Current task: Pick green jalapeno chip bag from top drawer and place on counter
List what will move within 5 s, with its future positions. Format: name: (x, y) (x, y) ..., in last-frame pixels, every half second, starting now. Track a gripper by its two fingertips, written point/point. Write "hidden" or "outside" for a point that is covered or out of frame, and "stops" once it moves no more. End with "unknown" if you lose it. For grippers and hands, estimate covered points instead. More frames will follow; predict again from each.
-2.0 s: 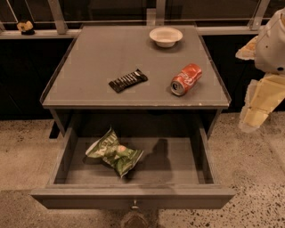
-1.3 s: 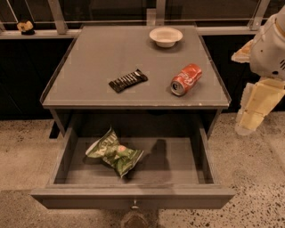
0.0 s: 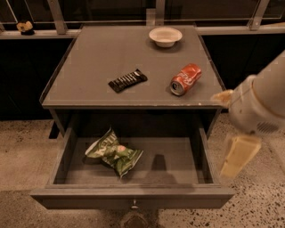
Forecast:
robot gripper: (226, 180)/(212, 99) (219, 209)/(203, 130) (206, 215)/(189, 139) (183, 206)/(165, 136) (158, 197)/(140, 136) (143, 186)/(126, 134) (136, 170)/(120, 122) (135, 172)/(120, 124) (133, 176)/(120, 129) (127, 177)/(117, 129) (124, 175)/(116, 128)

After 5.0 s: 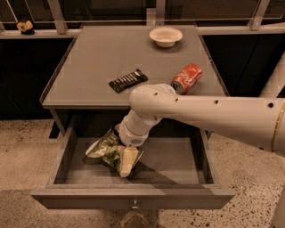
green jalapeno chip bag: (114, 152) (115, 151) (115, 150) (113, 148) (110, 147) (110, 147) (110, 147) (111, 153) (114, 155) (115, 153) (118, 144)
robot gripper: (124, 175)/(116, 128) (118, 177)/(116, 132) (114, 177)/(117, 133) (114, 170)/(116, 141) (114, 164)/(115, 148) (114, 163)/(115, 149) (114, 163)/(115, 149) (117, 166)/(118, 153) (122, 168)/(122, 156) (123, 167)/(124, 155) (126, 157)/(126, 146)

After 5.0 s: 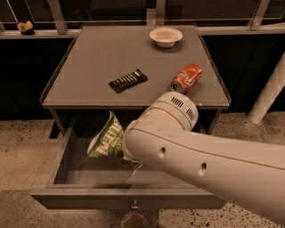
green jalapeno chip bag: (118, 144) (121, 117) (118, 85) (115, 62) (115, 60) (121, 45) (122, 36) (124, 32) (129, 30) (132, 43) (132, 47)
robot gripper: (126, 157)/(126, 146) (127, 130)/(128, 118) (123, 95)/(124, 85) (119, 70)/(120, 60) (119, 68)/(120, 59) (124, 56)/(125, 45) (126, 46)/(127, 35) (128, 43)/(129, 31) (134, 39)/(134, 28) (137, 51)/(137, 39) (136, 53)/(137, 42)

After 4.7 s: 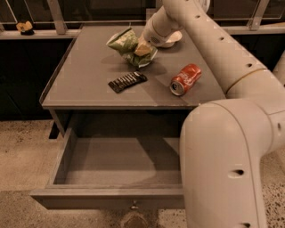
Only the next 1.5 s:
robot gripper: (136, 54)/(137, 42) (136, 53)/(137, 42) (136, 56)/(137, 41) (134, 59)/(137, 39)

